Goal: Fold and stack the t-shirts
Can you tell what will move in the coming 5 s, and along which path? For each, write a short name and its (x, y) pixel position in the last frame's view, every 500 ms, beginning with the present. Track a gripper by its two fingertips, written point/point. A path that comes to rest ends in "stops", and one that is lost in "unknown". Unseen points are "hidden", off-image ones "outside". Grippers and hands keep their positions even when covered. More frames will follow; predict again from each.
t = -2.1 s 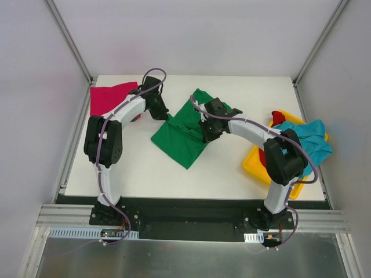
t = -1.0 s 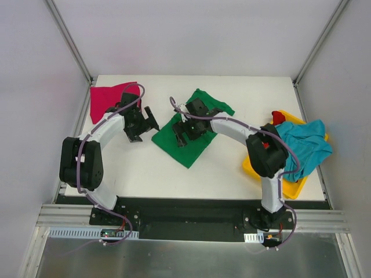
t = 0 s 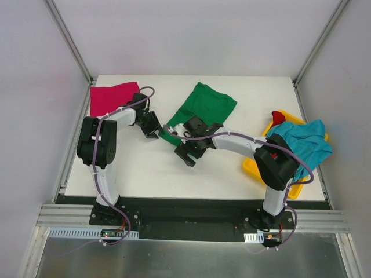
green t-shirt: (199, 120) (199, 120) (189, 134) (177, 154) (176, 161) (178, 160) (180, 158) (180, 157) (180, 157) (179, 158) (186, 162)
robot's left gripper: (159, 136)/(164, 133) (163, 135)/(163, 134) (153, 151)/(153, 151) (137, 163)/(137, 163) (140, 152)/(141, 152) (156, 134)/(157, 133) (164, 132)/(165, 132) (167, 132)/(168, 132) (159, 133)/(176, 125) (163, 155)/(179, 147) (168, 172)/(184, 166)
robot's right gripper: (188, 164)/(198, 150) (193, 162)/(199, 152) (194, 168)/(194, 168) (184, 186)/(184, 186) (190, 180)/(190, 180) (202, 160)/(202, 160) (206, 158)/(206, 158) (208, 156)/(209, 156) (206, 156)/(222, 154) (177, 167)/(190, 165) (193, 162)/(208, 160)

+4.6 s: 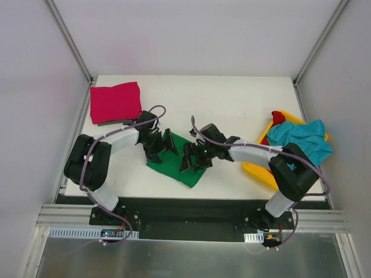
green t-shirt: (179, 159) (189, 163) (188, 163) (189, 162) (192, 162) (185, 153) (166, 128) (140, 104) (136, 96) (135, 88) (133, 87)
robot's left gripper: (162, 161)/(178, 153) (169, 168)/(185, 163) (157, 161)/(175, 154) (154, 166)/(168, 160) (167, 164)/(170, 163) (166, 151)/(167, 151) (152, 117)/(153, 117) (129, 89)/(129, 89) (128, 77)/(128, 77) (125, 69)/(126, 69) (123, 68)/(123, 68)
robot's right gripper: (180, 170)/(194, 169) (196, 160)/(211, 158) (194, 178)/(209, 175) (195, 176)/(211, 174) (197, 175)/(213, 173) (211, 165)/(228, 161) (237, 152)/(258, 150) (242, 152)/(263, 150) (243, 152)/(264, 150) (242, 153)/(264, 151) (243, 156)/(263, 153)

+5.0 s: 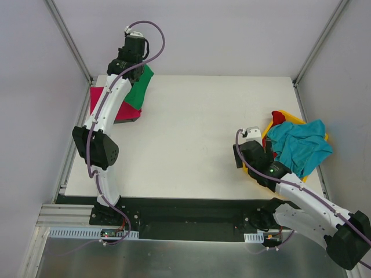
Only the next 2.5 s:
green t-shirt: (133, 87) (121, 94) (118, 97) (115, 98) stops
robot's left gripper: (122, 68)/(123, 69) (111, 79)/(112, 79) (108, 85)/(110, 85) (100, 83)/(120, 85) (110, 86)/(131, 82) (127, 151)/(147, 146)
robot's right gripper: (243, 156)/(263, 153) (244, 157)/(265, 153) (245, 157)/(266, 153) (245, 155)/(266, 151) (241, 151)/(262, 151) (236, 159)/(256, 158)

